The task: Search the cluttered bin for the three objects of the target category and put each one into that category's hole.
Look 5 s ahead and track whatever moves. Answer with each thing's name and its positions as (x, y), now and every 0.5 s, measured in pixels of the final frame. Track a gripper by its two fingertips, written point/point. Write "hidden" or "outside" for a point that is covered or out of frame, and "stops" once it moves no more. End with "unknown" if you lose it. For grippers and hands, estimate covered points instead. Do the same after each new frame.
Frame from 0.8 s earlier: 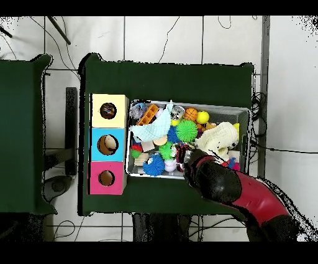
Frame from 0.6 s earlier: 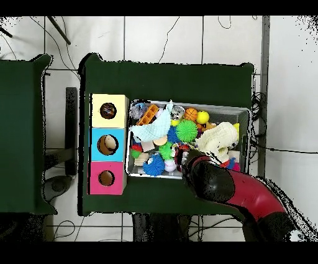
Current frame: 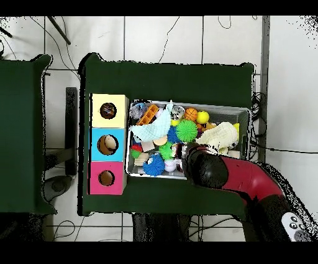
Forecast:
gripper: (183, 144)/(193, 144) (189, 139)/(199, 140) (191, 138)/(201, 139) (193, 136)/(203, 137) (196, 138)/(206, 139) (196, 137)/(206, 138) (197, 137)/(206, 138) (192, 136)/(201, 137) (178, 136)/(188, 136) (167, 140)/(176, 139) (168, 144)/(177, 144)

